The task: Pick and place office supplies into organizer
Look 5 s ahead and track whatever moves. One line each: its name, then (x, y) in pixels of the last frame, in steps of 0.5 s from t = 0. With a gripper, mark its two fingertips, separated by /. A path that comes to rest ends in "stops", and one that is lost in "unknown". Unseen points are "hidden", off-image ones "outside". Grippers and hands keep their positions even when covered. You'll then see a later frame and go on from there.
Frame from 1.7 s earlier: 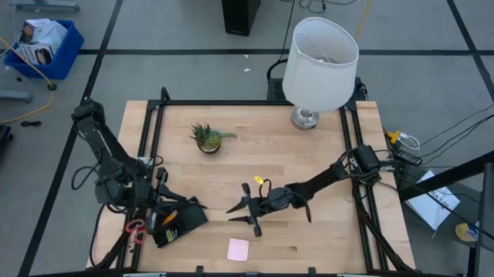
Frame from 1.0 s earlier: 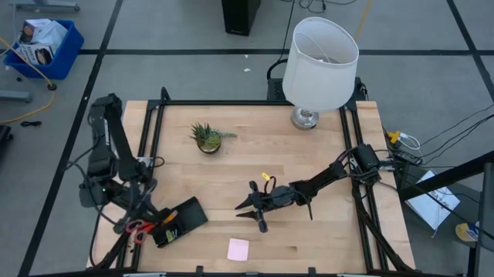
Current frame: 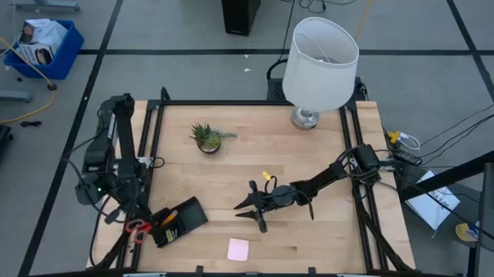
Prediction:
robot's left gripper: (151, 216)/(150, 218) (156, 209)/(154, 211) (159, 205)/(156, 211) (168, 193)/(165, 202) (180, 194)/(178, 205) (199, 200)/(199, 210) (200, 206)/(199, 216) (200, 207)/(199, 218) (200, 207)/(199, 218) (202, 210)/(200, 221) (202, 212)/(201, 223)
robot's right gripper: (235, 214)/(234, 209) (234, 214)/(233, 208) (234, 214)/(233, 208) (234, 214)/(233, 208) (237, 221)/(236, 216) (249, 238)/(250, 235) (252, 239)/(255, 236) (248, 241)/(250, 239) (248, 245)/(250, 243) (242, 246)/(244, 243) (245, 250)/(246, 248)

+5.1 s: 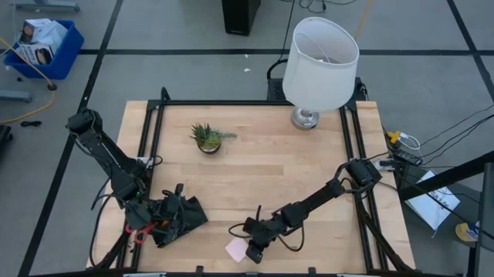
pink sticky note pad: (239, 249) (240, 241) (241, 234) (249, 218) (264, 209) (264, 209) (264, 209) (264, 209) (264, 209) (262, 209) (259, 212)
robot's right gripper: (245, 252)/(246, 251) (241, 248)/(242, 247) (250, 241)/(250, 241) (262, 212)/(262, 212) (272, 203)/(272, 202) (270, 206)/(278, 195) (267, 206)/(273, 197) (267, 207)/(273, 200) (268, 209)/(271, 204) (267, 206)/(270, 201) (263, 208)/(266, 203)

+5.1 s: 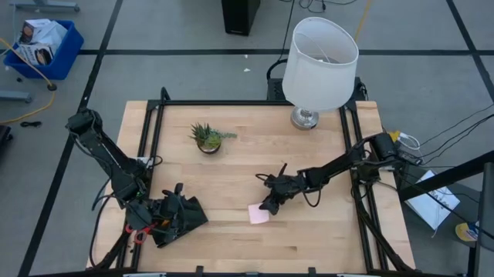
pink sticky note pad: (259, 213) (256, 224) (238, 219) (214, 212) (193, 209) (196, 203) (194, 206) (191, 211) (190, 215) stops
robot's left gripper: (202, 210)/(201, 221) (202, 211)/(201, 221) (201, 213)/(199, 224) (197, 209)/(195, 220) (184, 211)/(180, 223) (180, 214)/(175, 226) (180, 213)/(176, 225) (180, 213)/(176, 225) (180, 213)/(176, 225) (181, 210)/(178, 223) (204, 190)/(203, 201)
robot's right gripper: (264, 210)/(267, 205) (269, 218)/(269, 218) (247, 213)/(247, 213) (227, 200)/(227, 199) (205, 203)/(205, 203) (206, 197)/(206, 197) (201, 208)/(201, 208) (199, 208)/(199, 208) (196, 208)/(199, 206) (203, 234)/(202, 230) (239, 214)/(238, 209)

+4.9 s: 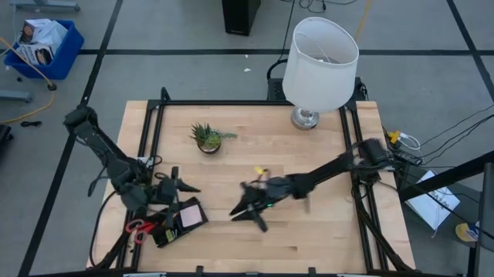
robot's left gripper: (201, 192)/(200, 203) (208, 184)/(205, 195) (201, 160)/(201, 169) (185, 151)/(185, 160) (192, 156)/(192, 165) stops
robot's right gripper: (229, 222)/(227, 217) (289, 202)/(287, 197) (308, 192)/(306, 187) (315, 192)/(312, 187) (311, 190)/(309, 185) stops

